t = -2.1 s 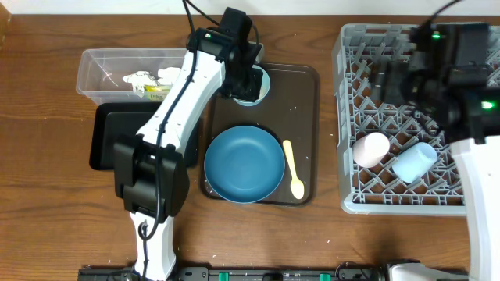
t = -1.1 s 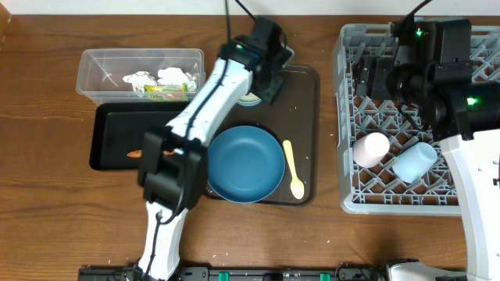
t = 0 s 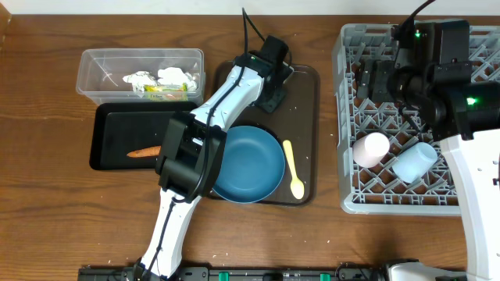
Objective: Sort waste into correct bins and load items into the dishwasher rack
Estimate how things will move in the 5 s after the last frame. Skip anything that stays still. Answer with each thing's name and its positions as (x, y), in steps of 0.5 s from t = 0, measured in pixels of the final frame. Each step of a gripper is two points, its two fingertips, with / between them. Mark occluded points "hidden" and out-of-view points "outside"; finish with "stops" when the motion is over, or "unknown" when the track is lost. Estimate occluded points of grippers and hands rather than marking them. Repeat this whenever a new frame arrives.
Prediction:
small light blue bowl: (249, 85) (247, 85) (246, 87) (245, 86) (231, 90) (206, 101) (191, 112) (176, 123) (165, 124) (158, 117) (150, 112)
white rice: hidden hidden hidden hidden hidden (212, 98) hidden hidden hidden hidden (147, 134)
robot's left gripper: (261, 97)/(270, 104) (260, 97)/(269, 104) (262, 98)/(267, 102) (264, 99)/(264, 100) (258, 91)/(259, 91) (207, 102)/(208, 102) (189, 110)/(190, 109) (183, 113)/(183, 113) (168, 112)/(168, 112) (158, 102)/(158, 101) (142, 96)/(142, 96)

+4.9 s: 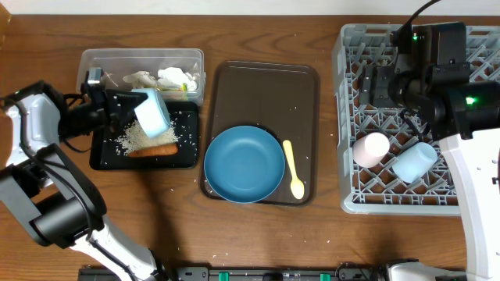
small light blue bowl: (152, 112) (145, 110) (143, 109) (140, 107) (144, 109) (170, 108) (229, 102) hidden hidden (268, 108) (268, 108)
robot's left gripper: (145, 97)/(145, 97) (139, 94)/(138, 93) (137, 94)/(137, 93) (132, 94)/(131, 93) (133, 94)/(133, 93) (161, 92)/(161, 92) (247, 102)/(247, 102) (288, 115)/(288, 115) (286, 119)/(290, 122) (253, 91)/(266, 94) (190, 72)/(206, 71)
robot's right gripper: (359, 80)/(399, 82) (359, 81)/(399, 82) (359, 81)/(399, 82) (359, 81)/(398, 82) (359, 81)/(398, 82) (359, 79)/(398, 81) (359, 79)/(398, 81) (359, 81)/(398, 83) (359, 81)/(398, 83) (355, 64)/(392, 67) (292, 70)/(319, 73)

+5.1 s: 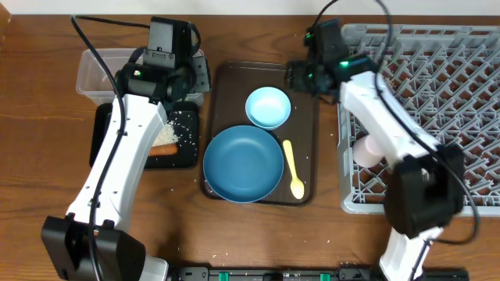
small light blue bowl: (268, 108) (268, 108) (268, 108) (269, 107) (275, 93) hidden hidden (420, 41) (414, 53) (406, 57) (395, 59)
robot's left gripper: (189, 73)/(205, 72) (189, 75)/(205, 74) (188, 75)/(205, 74) (187, 76)/(206, 74) (181, 76)/(212, 74) (179, 76)/(215, 73) stops
robot's right gripper: (286, 78)/(310, 81) (281, 106)/(292, 108) (283, 106)/(290, 107) (286, 108)/(289, 108) (289, 99)/(289, 99) (375, 48)/(375, 48) (446, 30)/(446, 30) (437, 29)/(437, 29) (431, 36)/(431, 36) (421, 44)/(421, 44) (389, 45)/(397, 37)

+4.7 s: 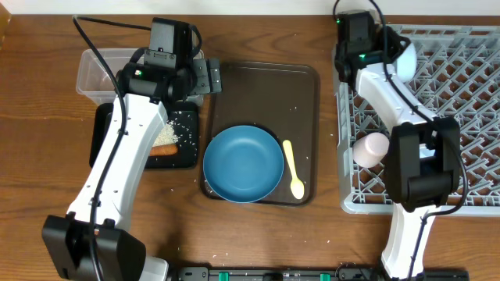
small light blue bowl: (402, 59) (391, 59) (387, 62) (383, 65) (380, 68) (380, 68) (380, 68) hidden hidden (380, 68) (380, 68)
large dark blue plate: (243, 164) (243, 164) (243, 164) (243, 164) (242, 163) (240, 160) (238, 156) (271, 116) (344, 60) (454, 28) (490, 32)
robot's right gripper: (406, 43)/(408, 41) (385, 43)/(394, 35) (368, 40)/(391, 22) (349, 43)/(380, 25) (282, 92)/(315, 79) (262, 136)/(279, 132) (272, 145)/(272, 145) (283, 133)/(283, 133) (398, 65)/(398, 65) outside outside

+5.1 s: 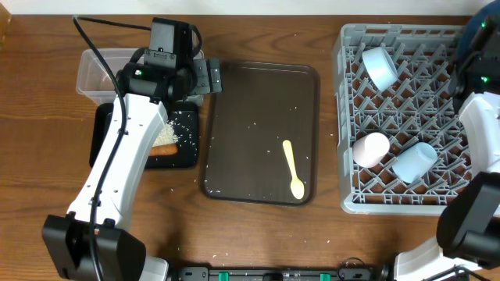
large dark blue plate: (494, 35) (486, 36) (466, 34) (479, 39) (483, 45) (487, 47) (474, 54) (453, 63) (440, 73) (433, 78) (428, 83)
robot's right gripper: outside outside outside outside outside outside (498, 56)/(498, 56) (440, 66)/(473, 56) (425, 52)/(462, 43) (383, 40)/(431, 31) (284, 99)/(308, 94)

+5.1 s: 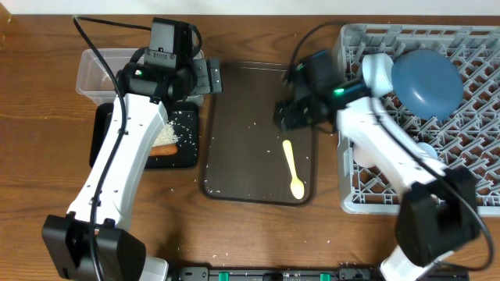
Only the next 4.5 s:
yellow plastic spoon: (293, 170) (293, 170) (293, 170) (292, 162) (290, 153) stops
robot's right gripper: (275, 119)/(297, 114) (274, 178)/(294, 169) (284, 188)/(303, 182) (291, 189)/(299, 187) (293, 169)/(300, 168) (287, 150)/(294, 148) (288, 154)/(296, 151) (287, 154)/(296, 151) (287, 160)/(297, 158) (294, 159)/(295, 159)

